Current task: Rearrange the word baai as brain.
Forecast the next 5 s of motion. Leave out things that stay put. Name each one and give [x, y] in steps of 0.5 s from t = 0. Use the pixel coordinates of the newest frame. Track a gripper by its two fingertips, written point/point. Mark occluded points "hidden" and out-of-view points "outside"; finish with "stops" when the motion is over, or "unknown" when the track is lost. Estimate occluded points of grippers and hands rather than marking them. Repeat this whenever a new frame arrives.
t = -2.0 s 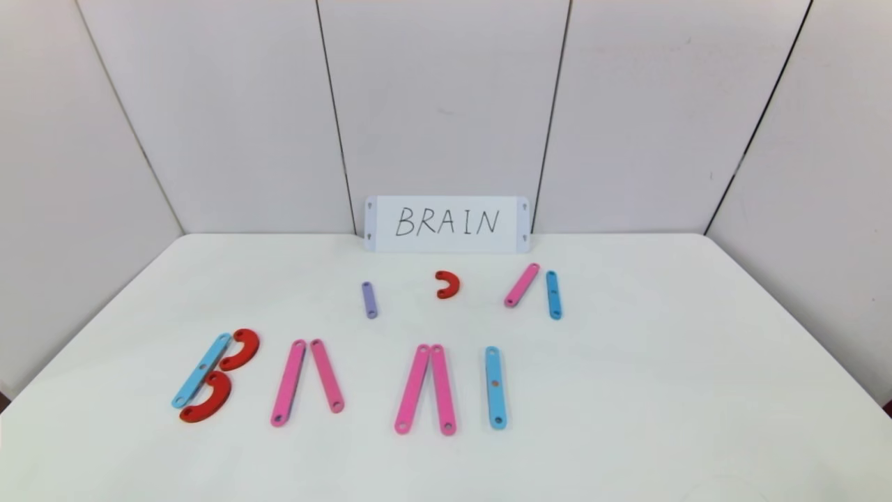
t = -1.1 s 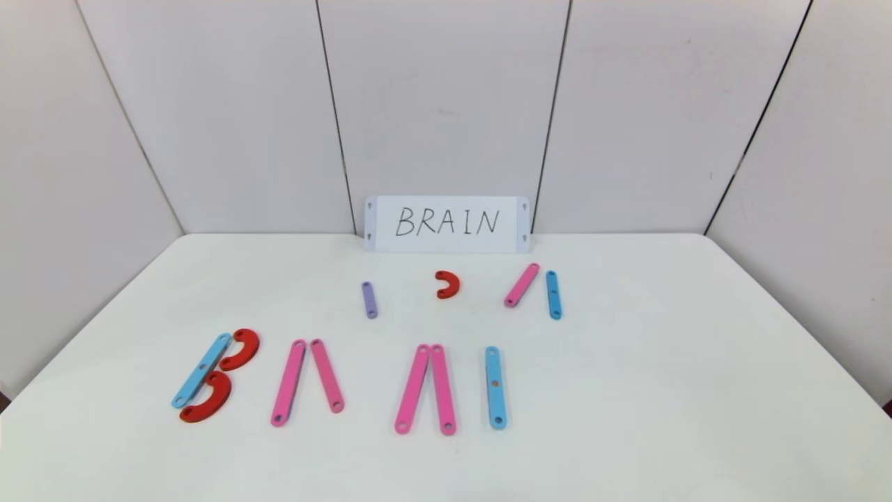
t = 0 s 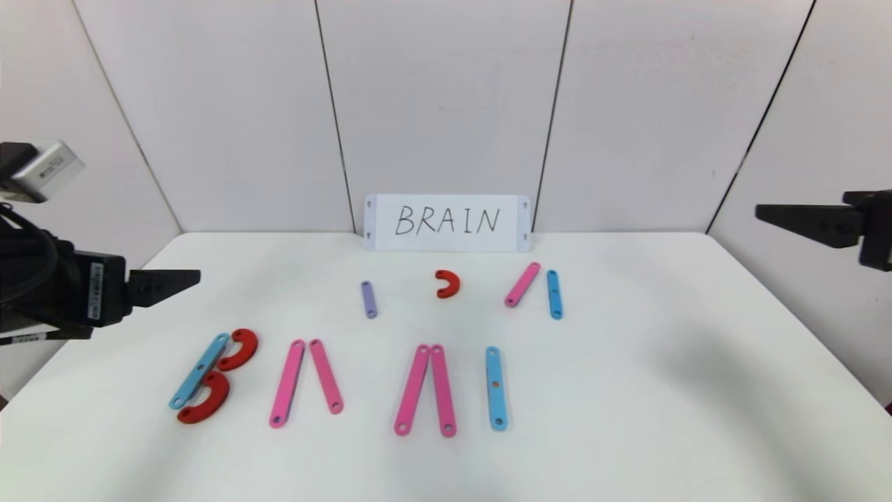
long pink strip: [287, 383] [287, 383] [287, 383] [287, 383] [287, 383] [287, 383] [280, 383] [277, 375] [273, 336] [265, 276] [273, 278]
robot's left gripper: [114, 266]/[195, 275] [175, 301]/[243, 317] [192, 345]/[257, 363] [227, 361]/[291, 375] [240, 372]/[304, 383] [244, 377]/[306, 386] [267, 380]/[291, 383] [274, 380]/[283, 382] [271, 330]/[280, 331] [262, 272]/[270, 273] [276, 274]/[283, 275]
robot's right gripper: [760, 209]/[841, 202] [664, 236]/[727, 226] [648, 256]/[703, 245] [634, 271]/[688, 260] [632, 273]/[686, 263] stops

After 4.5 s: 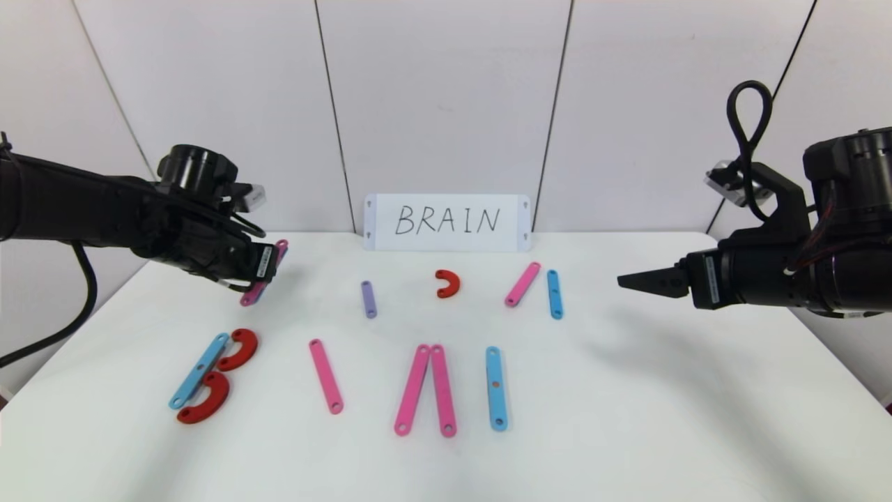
long pink strip: [265, 272] [273, 278] [282, 285] [275, 288] [273, 289] [273, 289] [273, 289] [273, 289] [273, 289] hidden hidden
robot's left gripper: [263, 271]/[271, 272] [277, 275]/[284, 276] [281, 285]/[288, 286] [273, 284]/[298, 287] [264, 283]/[309, 289] [262, 279]/[308, 284] [236, 289]/[291, 288] [230, 321]/[297, 314] [250, 351]/[321, 341] [273, 371]/[342, 364] [278, 376]/[339, 370]

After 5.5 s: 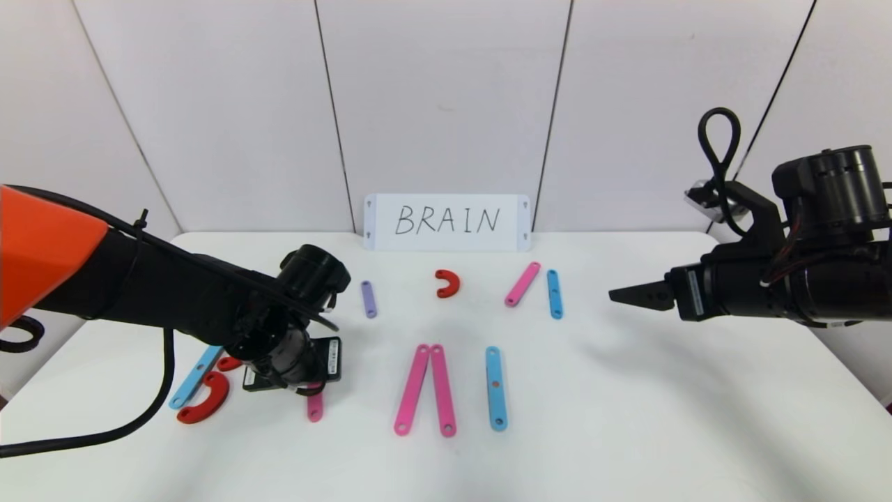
medium pink strip: [315, 382] [311, 381] [336, 306] [388, 247] [444, 252] [473, 274] [479, 292] [482, 299] stops
robot's left gripper: [301, 376]/[319, 374] [305, 373]/[314, 372] [328, 294]/[337, 294] [390, 236]/[398, 236] [444, 247]/[451, 248] [470, 273]/[477, 274] [476, 291]/[483, 292] [472, 292]/[489, 295] [459, 285]/[507, 293] [453, 266]/[504, 273] [382, 251]/[432, 256]
robot's right gripper: [620, 292]/[673, 281] [620, 293]/[673, 282] [622, 292]/[675, 281] [627, 288]/[680, 278] [634, 281]/[688, 271] [635, 281]/[689, 271] [634, 282]/[688, 272] [633, 283]/[687, 273] [632, 284]/[687, 274] [634, 283]/[688, 273] [629, 292]/[683, 280]

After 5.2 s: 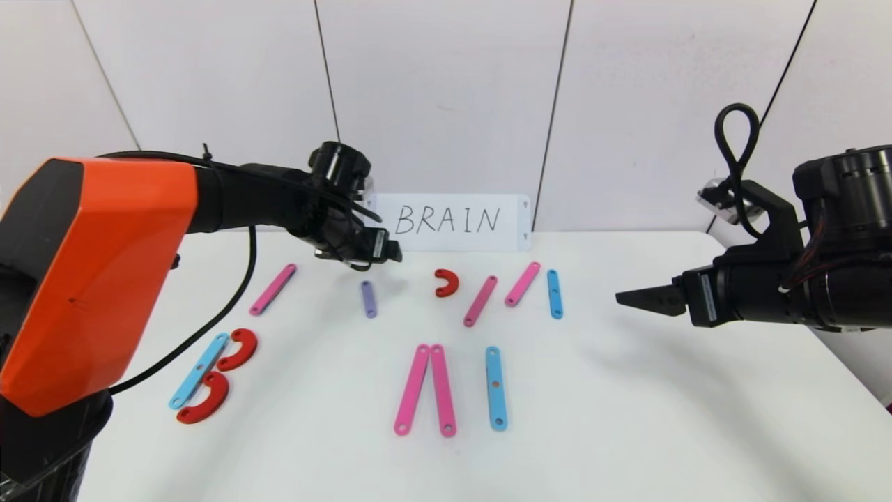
long pink strip: [273, 289] [273, 289] [273, 289] [273, 289] [273, 289] [270, 289] [266, 292] [268, 318] [270, 343] [280, 366] [287, 374]
robot's left gripper: [346, 253]/[396, 257] [283, 260]/[335, 261] [246, 264]/[299, 263] [237, 284]/[289, 284] [246, 289]/[290, 289] [264, 289]/[274, 289] [262, 286]/[270, 286] [256, 286]/[265, 286] [263, 330]/[273, 330] [281, 362]/[290, 362] [287, 372]/[297, 372]

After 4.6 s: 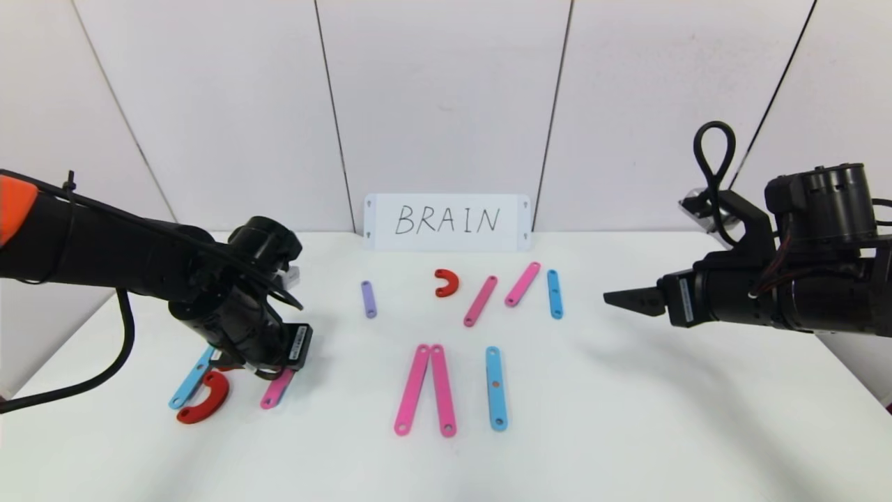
robot's left gripper: [283, 366]/[293, 366] [286, 371]/[297, 371] [270, 370]/[314, 371] [262, 366]/[327, 367] [279, 307]/[342, 306] [327, 264]/[388, 266] [371, 256]/[428, 260] [398, 262]/[452, 267] [418, 270]/[470, 277] [418, 275]/[469, 282] [416, 276]/[466, 284]

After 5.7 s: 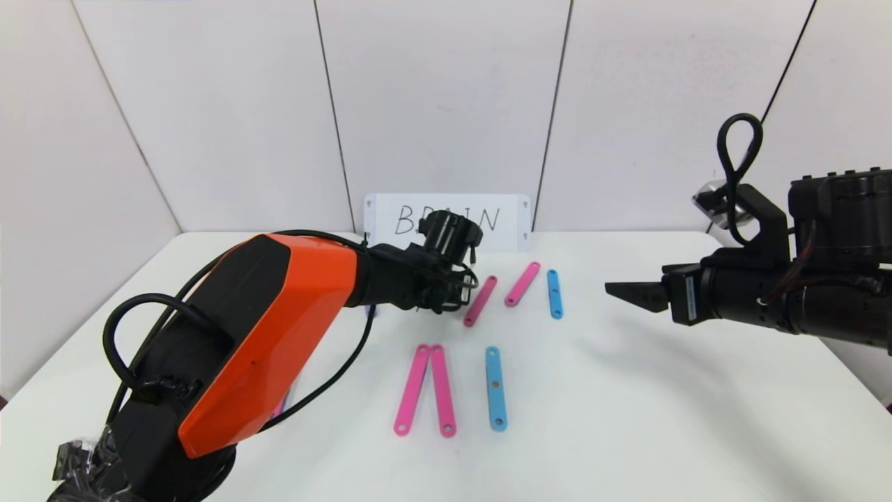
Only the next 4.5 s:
robot's left gripper: [432, 281]/[450, 283] [437, 281]/[444, 282] [434, 278]/[441, 279] [429, 271]/[436, 272] [406, 275]/[414, 277] [369, 300]/[377, 302] [343, 321]/[352, 323] [333, 333]/[342, 334] [329, 340]/[338, 342] [314, 334]/[356, 342]
robot's right gripper: [616, 285]/[670, 271] [615, 287]/[669, 273] [614, 288]/[668, 274] [614, 287]/[667, 274] [613, 288]/[666, 276] [611, 291]/[663, 279] [609, 293]/[662, 281] stops

